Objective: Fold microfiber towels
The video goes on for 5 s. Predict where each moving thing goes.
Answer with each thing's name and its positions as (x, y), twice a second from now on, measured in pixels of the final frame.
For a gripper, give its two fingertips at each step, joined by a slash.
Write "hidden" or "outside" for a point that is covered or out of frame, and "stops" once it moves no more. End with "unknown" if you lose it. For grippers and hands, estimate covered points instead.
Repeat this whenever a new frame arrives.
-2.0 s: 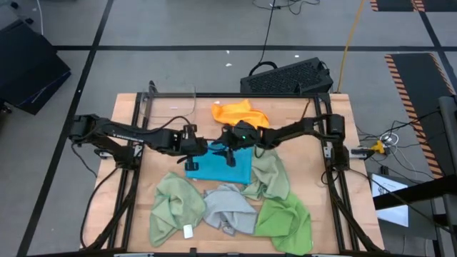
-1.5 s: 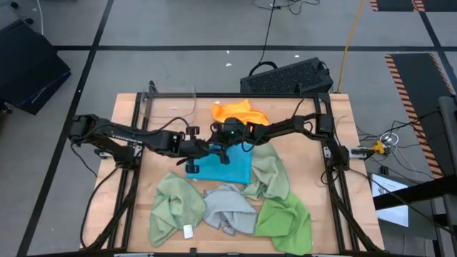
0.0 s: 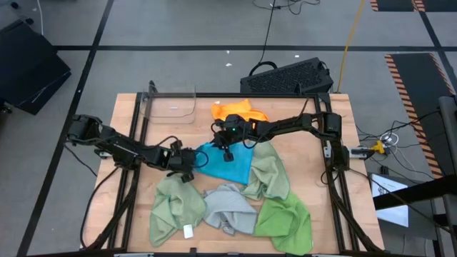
blue microfiber towel: (222, 162) (221, 158) (211, 150) (206, 139) (208, 142) (214, 160) stops
robot's left gripper: (191, 157)/(193, 163) (191, 151)/(191, 151) (185, 141)/(185, 141) (184, 122)/(184, 122) (192, 146)/(192, 146) (198, 162)/(198, 162) (200, 162)/(200, 163) (201, 162)/(201, 162) (196, 151)/(199, 156) (206, 146)/(209, 154) (200, 153)/(201, 156)
robot's right gripper: (208, 146)/(208, 146) (207, 139)/(207, 139) (208, 137)/(208, 137) (206, 119)/(206, 119) (212, 146)/(212, 146) (218, 158)/(218, 158) (224, 152)/(224, 152) (222, 148)/(222, 148) (223, 142)/(224, 135) (223, 150)/(223, 142) (225, 157)/(225, 153)

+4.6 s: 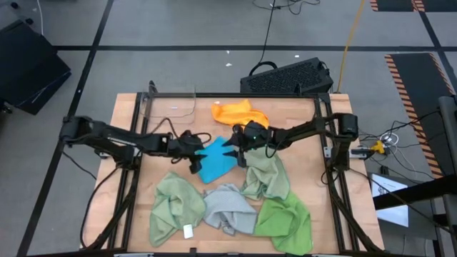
blue microfiber towel: (217, 159) (217, 159) (216, 159) (216, 158) (216, 156) (213, 145) (205, 125) (188, 99) (180, 95) (176, 97) (176, 95)
robot's left gripper: (205, 149)/(207, 156) (200, 152)/(202, 156) (210, 153)/(211, 157) (211, 168)/(214, 180) (211, 165)/(213, 173) (209, 152)/(209, 153) (195, 116)/(195, 116) (176, 85)/(176, 86) (171, 84)/(171, 84) (170, 89)/(170, 90) (172, 82)/(172, 82)
robot's right gripper: (223, 154)/(222, 147) (225, 157)/(225, 153) (230, 153)/(230, 146) (243, 158)/(243, 150) (242, 158)/(243, 150) (240, 152)/(242, 144) (240, 146)/(242, 138) (242, 144)/(243, 136) (242, 141)/(243, 133) (242, 142)/(244, 135) (241, 137)/(243, 129)

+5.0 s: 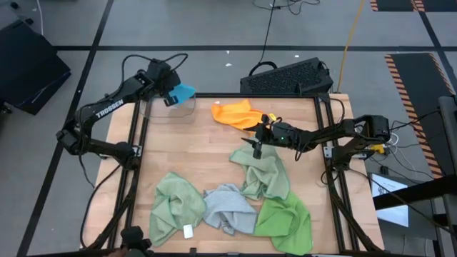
blue microfiber towel: (176, 95) (175, 99) (174, 103) (174, 105) (173, 105) stops
robot's left gripper: (172, 82)/(172, 82) (172, 95)/(172, 96) (177, 99)/(177, 99) (172, 103)/(172, 103) (173, 101)/(173, 102) (166, 96)/(169, 100) (167, 95)/(170, 98) (170, 102)/(170, 102) (169, 99)/(169, 99) stops

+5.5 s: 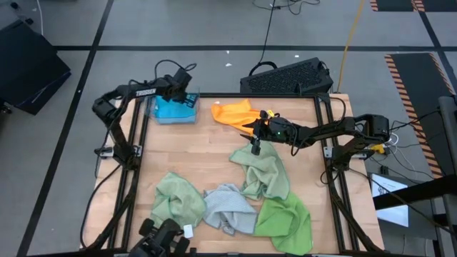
robot's left gripper: (182, 99)/(182, 99) (178, 98)/(178, 98) (163, 100)/(163, 100) (164, 98)/(165, 98) (170, 100)/(170, 100) (188, 148)/(189, 152) (199, 198)/(200, 209) (206, 211)/(207, 221) (205, 210)/(205, 210) (210, 197)/(210, 198) (210, 198)/(210, 199)
robot's right gripper: (240, 134)/(242, 126) (240, 134)/(242, 126) (241, 134)/(243, 127) (241, 135)/(243, 127) (240, 140)/(242, 132) (242, 166)/(243, 158) (247, 186)/(247, 177) (250, 194)/(250, 185) (247, 191)/(247, 182) (233, 194)/(232, 184) (211, 203)/(207, 190)

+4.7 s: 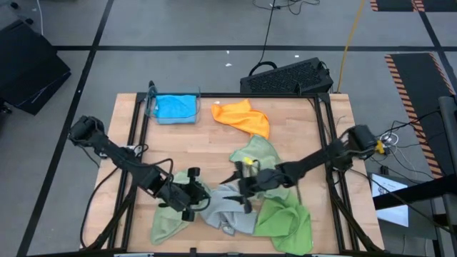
pale green towel with white tag: (178, 205) (186, 202) (194, 199) (203, 196) (210, 195) (218, 195) (221, 194) (221, 194) (220, 192) (220, 189) (224, 186)
robot's left gripper: (210, 197)/(210, 197) (210, 199)/(210, 200) (214, 198)/(213, 203) (200, 194)/(200, 205) (198, 200)/(199, 210) (211, 216)/(209, 227) (207, 179)/(208, 188) (210, 178)/(209, 185) (208, 183)/(207, 186) (198, 177)/(198, 178) (194, 184)/(194, 185)
robot's right gripper: (222, 198)/(219, 185) (211, 203)/(207, 192) (210, 197)/(210, 196) (228, 187)/(228, 186) (246, 181)/(246, 181) (254, 173)/(254, 172) (254, 173)/(254, 173) (254, 173)/(254, 173) (254, 173)/(254, 173) (253, 161)/(253, 161) (254, 169)/(254, 168)

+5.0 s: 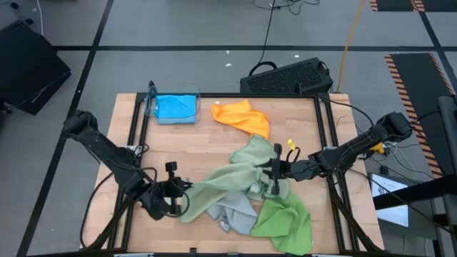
pale green towel with white tag: (224, 186) (226, 186) (226, 187) (226, 187) (226, 188) (225, 191) (224, 194) (222, 197) (220, 194) (225, 168) (226, 155)
robot's left gripper: (194, 184)/(194, 185) (195, 186)/(195, 187) (197, 185)/(197, 185) (198, 182)/(198, 183) (200, 184)/(200, 185) (204, 192)/(204, 192) (183, 185)/(183, 185) (167, 208)/(167, 209) (173, 187)/(173, 188) (184, 136)/(184, 137) (191, 163)/(191, 163)
robot's right gripper: (254, 169)/(254, 168) (268, 190)/(267, 181) (270, 212)/(266, 201) (265, 210)/(261, 203) (261, 203)/(261, 203) (259, 185)/(259, 185) (270, 166)/(270, 166) (276, 166)/(276, 166) (272, 165)/(272, 165) (252, 125)/(252, 125) (248, 130)/(248, 130)

